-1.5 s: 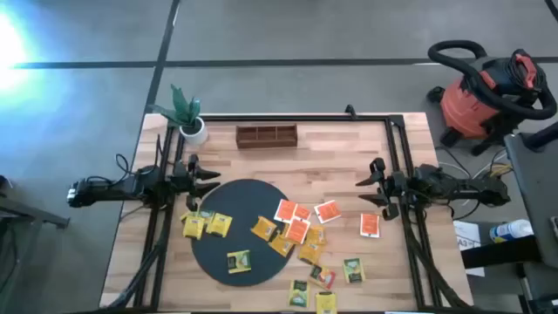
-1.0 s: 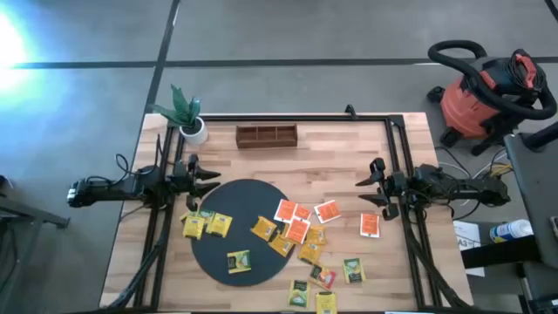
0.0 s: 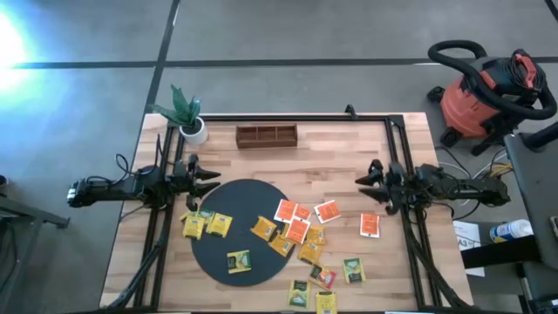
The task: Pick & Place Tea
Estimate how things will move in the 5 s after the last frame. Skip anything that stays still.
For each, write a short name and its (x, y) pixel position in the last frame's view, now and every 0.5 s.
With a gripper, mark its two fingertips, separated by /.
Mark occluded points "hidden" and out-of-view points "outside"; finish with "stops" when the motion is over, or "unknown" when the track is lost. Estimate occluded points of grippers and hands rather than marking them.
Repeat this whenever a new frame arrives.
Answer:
orange and white tea bag: (370, 225) (370, 225) (370, 225) (370, 225) (370, 225) (370, 225) (370, 225) (368, 222) (358, 215) (322, 207) (322, 207)
robot's right gripper: (357, 189)/(354, 182) (354, 170)/(351, 171) (344, 197)/(348, 198) (358, 228)/(362, 220) (374, 243)/(376, 234) (376, 241)/(377, 232) (374, 234)/(376, 227) (372, 230)/(372, 230) (363, 222)/(363, 222) (328, 177)/(328, 177) (327, 182)/(327, 182)

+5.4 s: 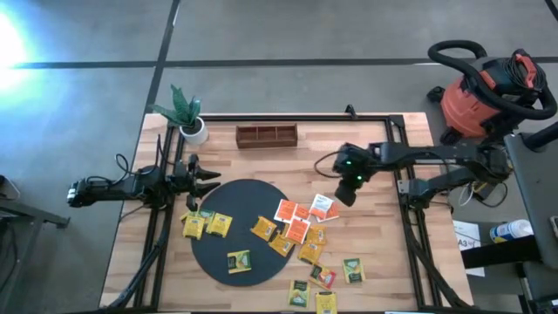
orange and white tea bag: (321, 207) (321, 207) (320, 207) (320, 207) (319, 206) (317, 205) (315, 204) (312, 202) (311, 201) (308, 195) (311, 196)
robot's left gripper: (223, 178)/(223, 185) (216, 171)/(212, 171) (218, 159)/(216, 157) (253, 165)/(255, 168) (292, 186)/(295, 190) (301, 198)/(304, 202) (309, 209)/(311, 213) (307, 208)/(309, 213) (308, 204)/(311, 209) (304, 195)/(307, 200) (303, 199)/(306, 204)
robot's right gripper: (337, 194)/(337, 193) (332, 203)/(336, 201) (331, 205)/(337, 204) (327, 206)/(333, 207) (325, 205)/(331, 205) (322, 201)/(327, 201) (319, 201)/(324, 201) (317, 196)/(321, 195) (317, 197)/(319, 197) (315, 185)/(315, 185) (318, 188)/(322, 187)

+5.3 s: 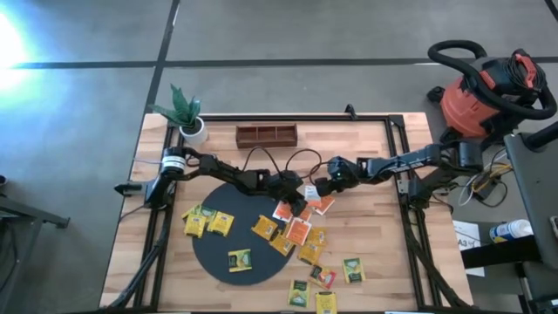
orange and white tea bag: (313, 196) (312, 198) (310, 198) (298, 181) (286, 139) (281, 125) (282, 126) (285, 127) (287, 128) stops
robot's left gripper: (304, 199)/(308, 204) (304, 198)/(308, 203) (304, 197)/(308, 202) (290, 180)/(295, 185) (264, 162)/(270, 166) (259, 166)/(264, 169) (257, 162)/(263, 165) stops
robot's right gripper: (319, 190)/(325, 189) (315, 194)/(319, 193) (310, 193)/(310, 193) (299, 175)/(299, 175) (287, 128)/(287, 128) (281, 121)/(281, 121) (282, 124)/(282, 124) (285, 123)/(285, 123) (288, 121)/(289, 118) (286, 112)/(287, 109) (283, 116)/(286, 111)

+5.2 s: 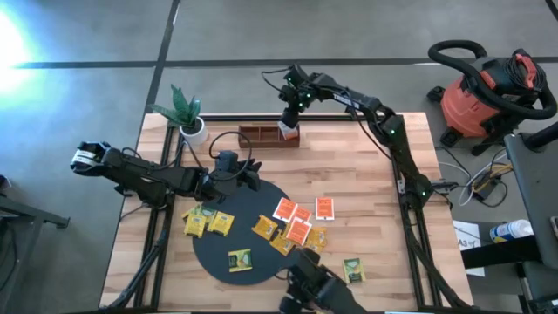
robot's right gripper: (284, 119)/(286, 114) (286, 120)/(288, 115) (288, 124)/(291, 119) (287, 125)/(290, 120) (287, 126)/(289, 122) (287, 129)/(289, 125) (288, 128)/(288, 128) (284, 122)/(284, 122) (289, 121)/(289, 121) stops

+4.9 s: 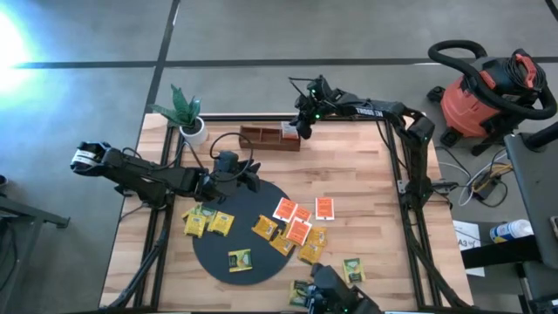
orange and white tea bag: (324, 208) (324, 208) (324, 208) (324, 208) (324, 208) (324, 208) (324, 208) (324, 208) (322, 207) (315, 189) (310, 185)
robot's left gripper: (254, 160)/(260, 163) (254, 160)/(260, 163) (254, 160)/(260, 163) (254, 160)/(260, 163) (254, 160)/(260, 163) (257, 164)/(262, 168) (262, 172)/(266, 178) (268, 177)/(272, 184) (268, 178)/(272, 184) (269, 180)/(274, 186) (287, 184)/(292, 185)
robot's right gripper: (290, 125)/(290, 125) (289, 124)/(289, 124) (291, 126)/(292, 125) (292, 123)/(295, 117) (306, 119)/(310, 114) (333, 177)/(337, 173) (334, 212)/(340, 211) (330, 202)/(335, 201) (323, 204)/(328, 202) (315, 181)/(319, 181) (312, 182)/(317, 182)

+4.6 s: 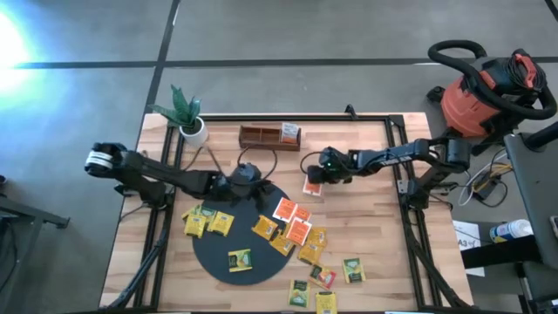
orange and white tea bag: (313, 185) (310, 185) (306, 186) (303, 186) (301, 185) (300, 185) (291, 173) (278, 170) (279, 176) stops
robot's left gripper: (271, 182)/(276, 187) (288, 185)/(293, 186) (297, 189)/(302, 190) (293, 189)/(298, 190) (298, 187)/(303, 188) (297, 187)/(298, 188) (290, 173)/(290, 173) (271, 170)/(271, 170) (274, 174)/(274, 174) stops
robot's right gripper: (314, 180)/(319, 181) (312, 181)/(316, 182) (308, 182)/(312, 182) (305, 182)/(310, 183) (303, 180)/(307, 181) (300, 177)/(304, 178) (301, 162)/(304, 163) (302, 167)/(303, 169) (293, 165)/(294, 168) (280, 164)/(281, 166) (280, 167)/(280, 170)

